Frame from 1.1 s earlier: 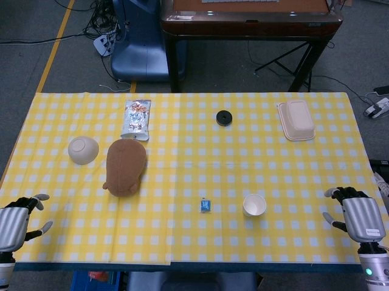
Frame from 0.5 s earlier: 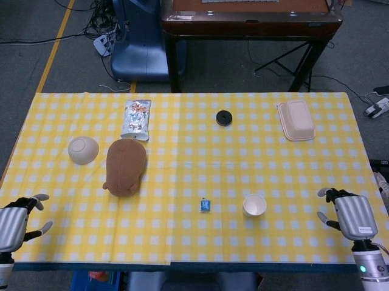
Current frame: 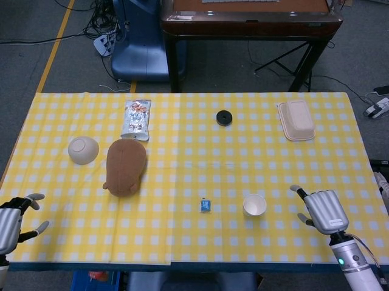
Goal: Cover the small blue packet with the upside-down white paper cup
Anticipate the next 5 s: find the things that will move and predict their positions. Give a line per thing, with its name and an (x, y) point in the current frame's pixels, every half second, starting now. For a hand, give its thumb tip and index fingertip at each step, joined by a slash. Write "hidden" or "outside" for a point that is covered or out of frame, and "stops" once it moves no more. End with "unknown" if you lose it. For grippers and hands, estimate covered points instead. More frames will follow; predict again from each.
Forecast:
white paper cup: (254, 206) (254, 206) (254, 206) (254, 206) (255, 206) (253, 205) (248, 200) (243, 191) (241, 182) (238, 179) (238, 179)
left robot hand: (48, 222)/(44, 196) (45, 221)/(40, 195) (43, 221)/(38, 195) (43, 221)/(36, 195) (43, 221)/(36, 195) (42, 220)/(37, 194) (41, 219)/(35, 194) (40, 218)/(33, 193) stops
right robot hand: (298, 215)/(291, 188) (278, 218)/(266, 193) (264, 217)/(249, 192) (260, 218)/(244, 193) (258, 217)/(241, 195) (255, 215)/(247, 197) (250, 209)/(249, 193) (247, 202)/(244, 175) (252, 200)/(244, 165) (257, 195)/(244, 169) (250, 190)/(234, 167)

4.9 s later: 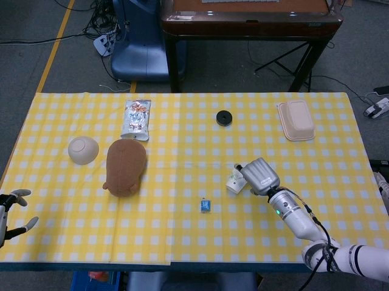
white paper cup: (238, 179) (238, 179) (238, 179) (237, 180) (231, 184) (214, 191) (205, 198) (205, 204) stops
left robot hand: (38, 217)/(30, 192) (37, 217)/(30, 192) (36, 216)/(30, 192) (36, 216)/(29, 192) (36, 216)/(28, 191) (34, 216)/(26, 191) (32, 215)/(23, 191) (30, 215)/(22, 191) (30, 215)/(22, 191) (31, 215)/(22, 191) (36, 218)/(29, 193)
right robot hand: (251, 190)/(235, 167) (246, 189)/(230, 169) (239, 190)/(224, 175) (238, 190)/(224, 177) (232, 193)/(220, 178) (216, 200)/(208, 183) (205, 208)/(200, 189) (208, 213)/(200, 195) (208, 216)/(201, 197) (213, 214)/(202, 189) (243, 208)/(234, 189)

